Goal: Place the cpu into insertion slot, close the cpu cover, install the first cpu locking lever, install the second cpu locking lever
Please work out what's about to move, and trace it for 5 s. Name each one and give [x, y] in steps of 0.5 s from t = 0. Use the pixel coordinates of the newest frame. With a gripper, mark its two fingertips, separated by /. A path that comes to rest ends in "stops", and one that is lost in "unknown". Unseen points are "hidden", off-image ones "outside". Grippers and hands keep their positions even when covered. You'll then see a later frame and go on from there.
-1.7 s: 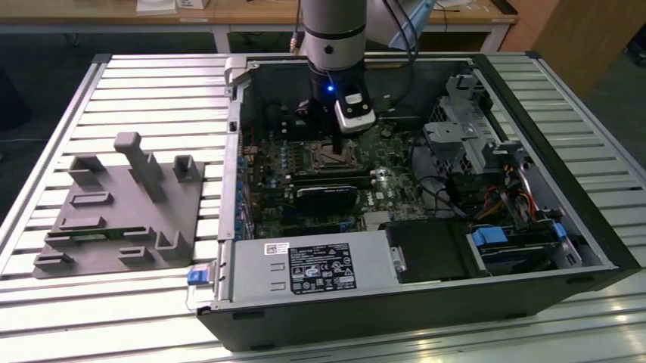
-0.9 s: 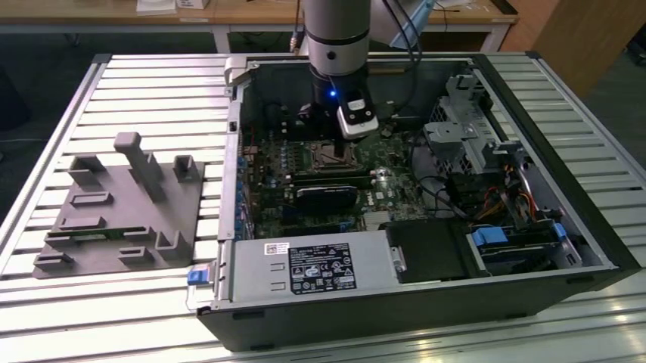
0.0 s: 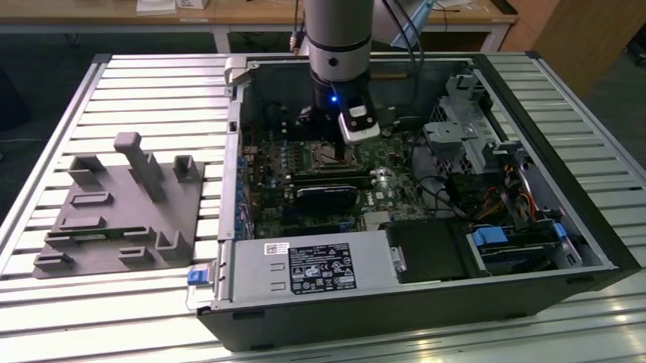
gripper: [341, 160]/[341, 160] [341, 163]/[340, 163] [338, 165]/[338, 165] [337, 166]/[336, 166] [335, 167]/[335, 167] [332, 166]/[331, 166] [329, 166]/[329, 166] [327, 167]/[327, 167] [324, 169]/[324, 169] stops

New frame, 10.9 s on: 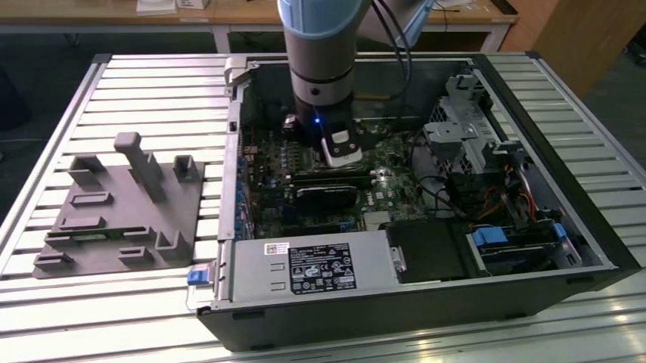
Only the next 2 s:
gripper: [326, 163]/[326, 163] [329, 160]/[329, 160] [333, 158]/[332, 158] [336, 156]/[336, 156] [339, 154]/[339, 154]

